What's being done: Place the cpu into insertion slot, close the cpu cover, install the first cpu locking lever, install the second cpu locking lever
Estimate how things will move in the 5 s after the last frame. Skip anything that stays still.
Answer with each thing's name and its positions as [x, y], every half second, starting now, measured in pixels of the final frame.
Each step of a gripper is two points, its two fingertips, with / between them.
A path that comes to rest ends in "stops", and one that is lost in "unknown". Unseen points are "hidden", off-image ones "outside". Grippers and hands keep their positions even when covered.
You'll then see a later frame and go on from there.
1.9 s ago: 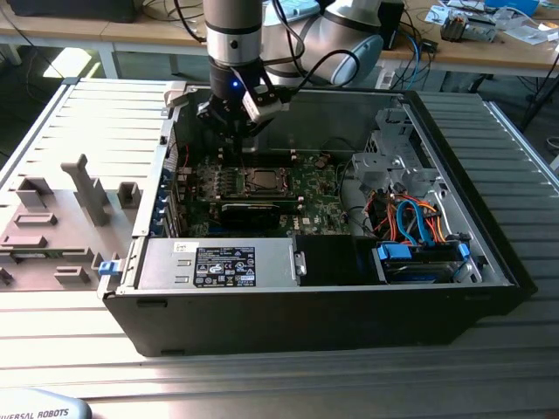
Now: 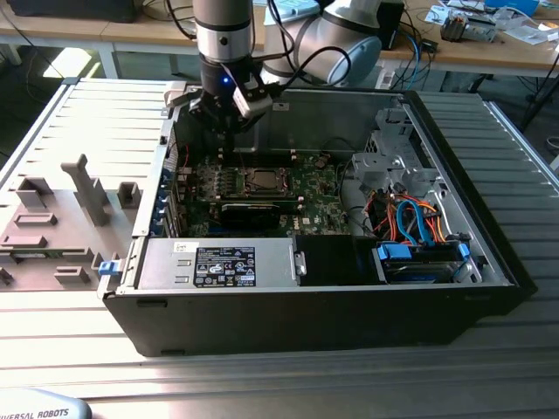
metal CPU locking lever: [242, 160] [242, 160] [244, 160] [250, 160] [256, 161] [261, 161] stops
gripper: [231, 150]/[231, 150] [233, 148]/[233, 148] [237, 148]/[237, 148] [241, 148]/[241, 148] [244, 148]/[244, 148] [245, 148]/[245, 148] stops

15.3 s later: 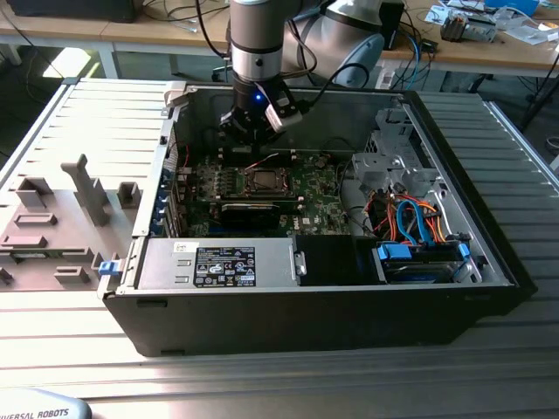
gripper: [256, 159]/[256, 159] [256, 159]/[256, 159] [258, 161]/[257, 161] [259, 164]/[259, 164] [262, 166]/[261, 166] [265, 168]/[265, 168] [267, 169]/[267, 169] [270, 170]/[269, 170] [272, 169]/[271, 169] stops

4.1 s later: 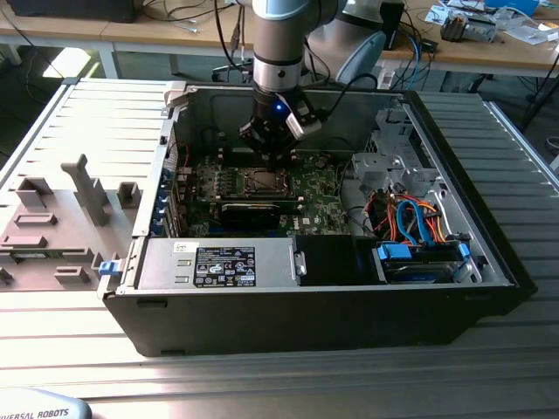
gripper: [272, 169]/[272, 169] [272, 168]/[272, 168] [273, 165]/[272, 165] [273, 168]/[273, 168] [273, 173]/[273, 173] [274, 177]/[273, 177] [274, 181]/[274, 181] [274, 184]/[274, 184] [274, 186]/[274, 186] [275, 184]/[274, 184] [275, 175]/[275, 176]

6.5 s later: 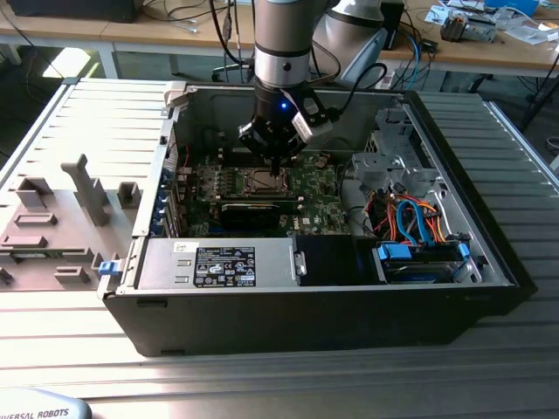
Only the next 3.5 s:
gripper: [276, 173]/[275, 173] [276, 173]/[275, 173] [275, 167]/[275, 167] [279, 168]/[278, 168] [280, 174]/[279, 174] [280, 180]/[280, 180] [276, 183]/[276, 183] [269, 184]/[269, 184]

